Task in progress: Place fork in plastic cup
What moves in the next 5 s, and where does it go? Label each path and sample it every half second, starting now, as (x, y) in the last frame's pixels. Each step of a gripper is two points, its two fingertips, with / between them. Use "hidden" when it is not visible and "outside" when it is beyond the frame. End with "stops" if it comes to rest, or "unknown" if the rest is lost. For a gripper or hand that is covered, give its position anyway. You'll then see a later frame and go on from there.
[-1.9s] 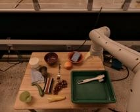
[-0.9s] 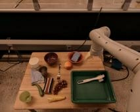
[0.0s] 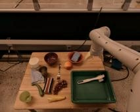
robot's right gripper: (101, 63)/(86, 63) (101, 62)/(86, 63) (93, 64)/(79, 65) (80, 66)/(66, 69) (74, 69)/(60, 72) (73, 71)/(59, 74) (71, 73)/(57, 76) (67, 75)/(54, 78) (66, 74)/(53, 78) (65, 73)/(52, 77) (64, 73)/(52, 76)

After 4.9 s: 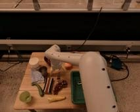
metal fork: (59, 72) (59, 72) (60, 71) (61, 69) (61, 66) (59, 70) (56, 73) (55, 74) (47, 75) (35, 78) (27, 81)
robot's right gripper: (64, 73)/(52, 76) (62, 74)/(55, 76) (59, 74)/(58, 74) (62, 72)/(61, 72) (62, 68)/(61, 68) (62, 73)/(61, 74) (57, 78)/(56, 78) (57, 78)/(56, 78) (52, 79)/(51, 79) (37, 81)/(36, 82) (29, 84)/(28, 84)

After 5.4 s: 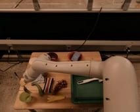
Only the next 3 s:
metal fork: (22, 83) (19, 85) (15, 86) (17, 88) (20, 88) (24, 90) (26, 91)
robot's right gripper: (23, 86)/(22, 87) (18, 89)/(17, 90) (15, 90)/(14, 90) (18, 92)/(17, 92) (23, 90)/(16, 95) (30, 88)/(17, 98) (32, 87)/(19, 97)

